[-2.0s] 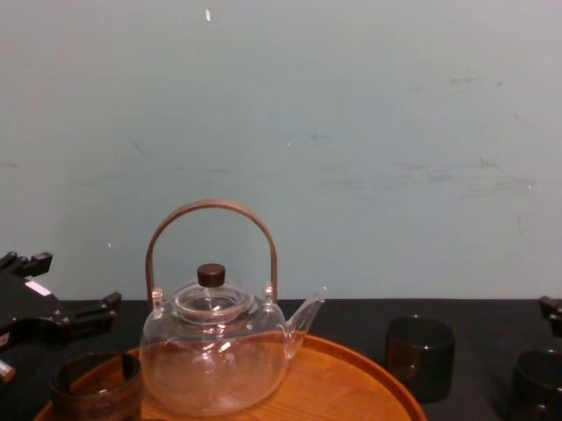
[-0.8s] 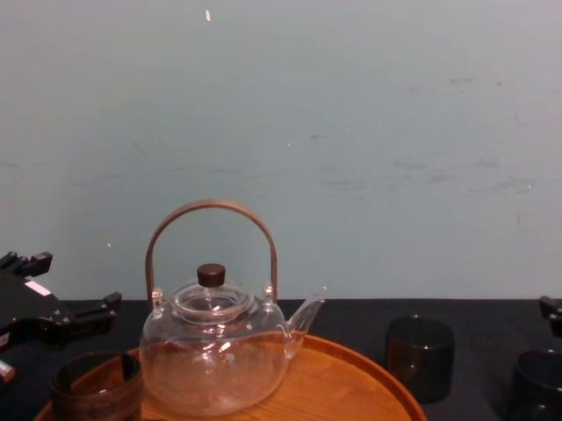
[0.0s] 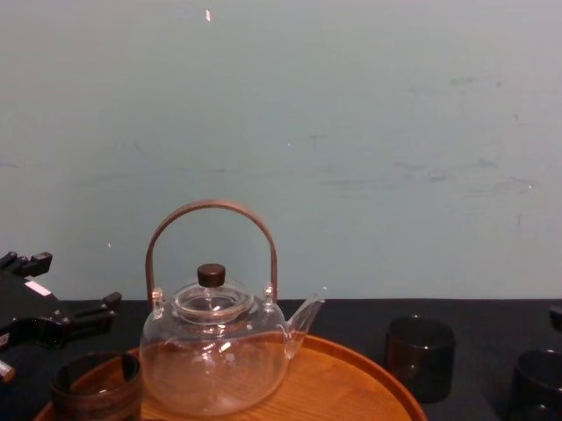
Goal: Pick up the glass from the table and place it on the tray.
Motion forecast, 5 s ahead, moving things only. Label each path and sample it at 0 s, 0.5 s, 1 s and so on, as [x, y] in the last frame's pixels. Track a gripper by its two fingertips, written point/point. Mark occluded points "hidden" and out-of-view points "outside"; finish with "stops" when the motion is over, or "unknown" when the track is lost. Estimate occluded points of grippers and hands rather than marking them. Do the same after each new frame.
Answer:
dark smoked glass cup: [546, 392] [546, 392] [546, 392] [546, 392] [546, 392] [546, 392] [546, 392] [546, 392] [547, 386] [547, 377] [548, 369]
right gripper: [554, 315]/[560, 281] outside outside outside outside [541, 403]/[560, 365] [524, 392]/[560, 355] [518, 388]/[560, 351] [518, 380]/[560, 345] [519, 371]/[560, 337] [520, 362]/[560, 329]

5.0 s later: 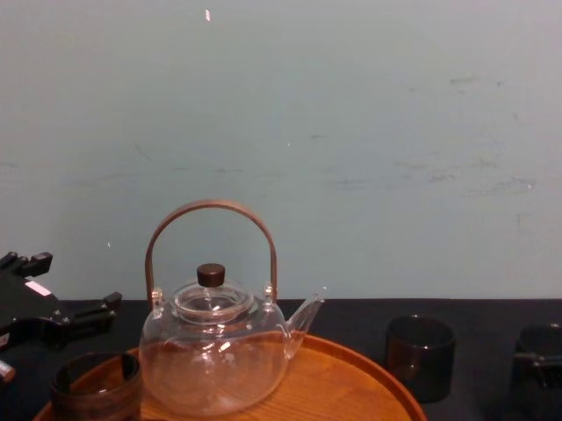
dark smoked glass cup: [548, 369] [488, 368] [427, 367] [382, 386] [340, 411] [324, 419] stops
right gripper: [520, 362]/[560, 329] [457, 363]/[500, 319] [394, 363]/[438, 310] [351, 384]/[392, 333] [314, 410]/[350, 365] [299, 419]/[334, 386] [299, 419]/[335, 401] [300, 419]/[336, 415] [305, 419]/[341, 419] [313, 419]/[349, 419] [320, 419]/[357, 419]

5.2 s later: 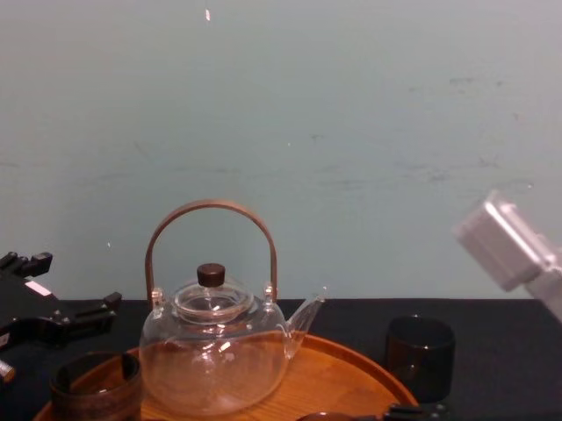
right gripper: [323, 419]/[360, 419] [401, 419]/[437, 411] [465, 410]/[505, 379] [486, 377]/[541, 342] [470, 358]/[533, 331] [442, 355]/[505, 327] [418, 353]/[479, 324] [400, 352]/[458, 322] [392, 352]/[447, 323] [387, 353]/[440, 324] [386, 353]/[436, 324]

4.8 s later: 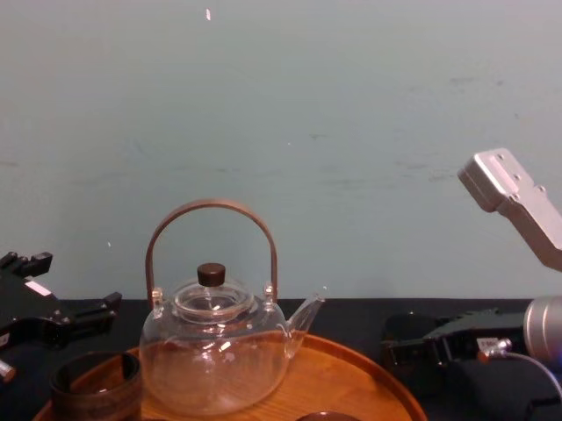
dark smoked glass cup: [414, 354] [414, 354] [418, 345] [421, 336] [420, 290] [384, 282] [352, 309] [352, 336] [352, 364] [354, 379] [352, 388]
right gripper: [386, 353]/[438, 324] [386, 353]/[434, 325] [391, 342]/[438, 315] [396, 332]/[443, 305] [396, 287]/[446, 260] [360, 281]/[413, 248] [329, 310]/[381, 273] [328, 338]/[380, 301] [328, 365]/[379, 328] [328, 381]/[378, 343] [328, 384]/[381, 343]

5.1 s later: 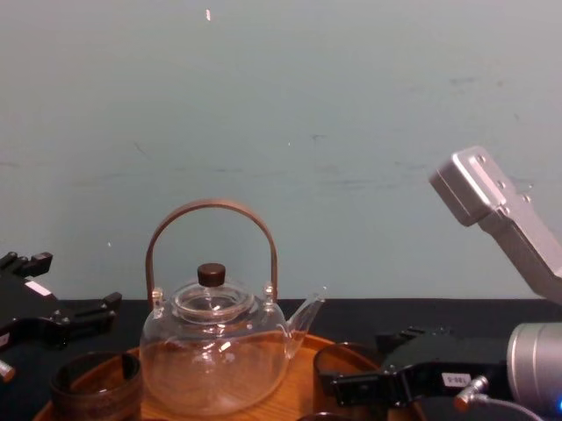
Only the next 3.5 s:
right gripper: [328, 384]/[381, 343] [332, 382]/[386, 340] [403, 356]/[453, 316] [466, 316]/[521, 282] [501, 286]/[560, 260] [505, 297]/[560, 271] stops

